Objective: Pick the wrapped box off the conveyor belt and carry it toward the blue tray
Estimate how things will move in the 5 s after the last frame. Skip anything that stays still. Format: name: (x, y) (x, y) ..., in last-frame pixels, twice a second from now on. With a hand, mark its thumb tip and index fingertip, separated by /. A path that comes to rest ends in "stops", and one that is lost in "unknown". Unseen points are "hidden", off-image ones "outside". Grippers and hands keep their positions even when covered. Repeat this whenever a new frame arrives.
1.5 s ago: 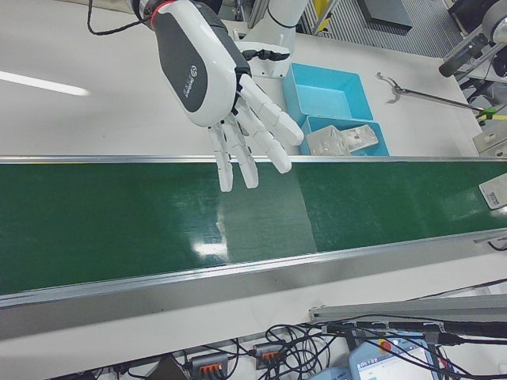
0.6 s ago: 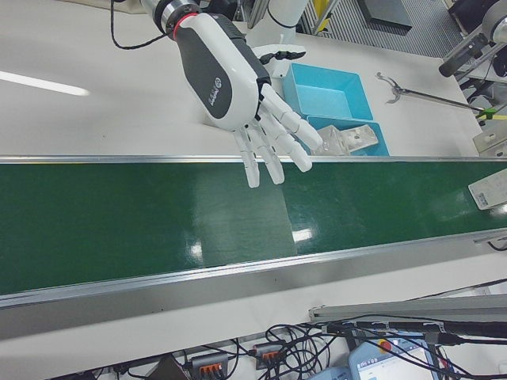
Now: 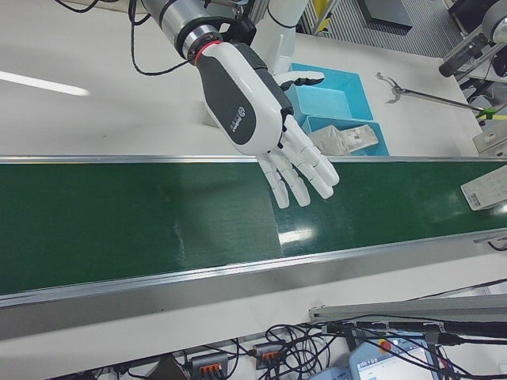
white plastic-wrapped box: (494, 187) (489, 187) (484, 187) (479, 187) (473, 188) (466, 188) (459, 189) (451, 189) (444, 189) (436, 190) (428, 190)
white five-fingered robot hand: (323, 77)/(336, 181) (325, 77)/(338, 181) (327, 78)/(340, 181) (331, 82)/(346, 186) (336, 93)/(352, 198) (333, 106)/(349, 211) (331, 108)/(347, 211) (330, 110)/(344, 211) (328, 113)/(341, 212) (325, 122)/(330, 224) (321, 132)/(320, 236)

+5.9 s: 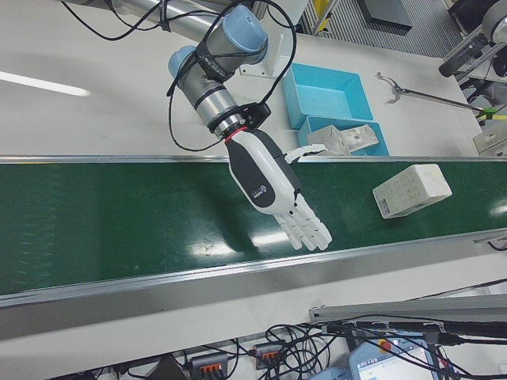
white plastic-wrapped box: (412, 191) (403, 191) (393, 192) (384, 192) (374, 192) (364, 193) (353, 194) (344, 193) (335, 192) (326, 192) (323, 181)
white five-fingered robot hand: (325, 148)/(330, 240) (324, 151)/(330, 239) (323, 154)/(331, 238) (323, 153)/(331, 237) (322, 153)/(331, 236) (321, 154)/(329, 237) (321, 157)/(327, 239) (321, 158)/(327, 240) (321, 158)/(327, 240) (321, 158)/(328, 240) (326, 147)/(325, 216)

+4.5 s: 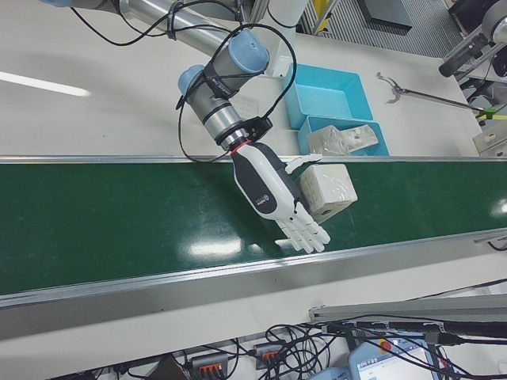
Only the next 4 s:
white plastic-wrapped box: (326, 192) (323, 181) (326, 165) (360, 128) (393, 90) (391, 77) (384, 84) (376, 97) (368, 110)
white five-fingered robot hand: (321, 158)/(328, 240) (326, 147)/(324, 215) (336, 130)/(329, 186) (369, 89)/(366, 142) (401, 49)/(403, 98) (400, 39)/(402, 85) (395, 39)/(404, 85) (389, 43)/(406, 90) (383, 47)/(409, 95)

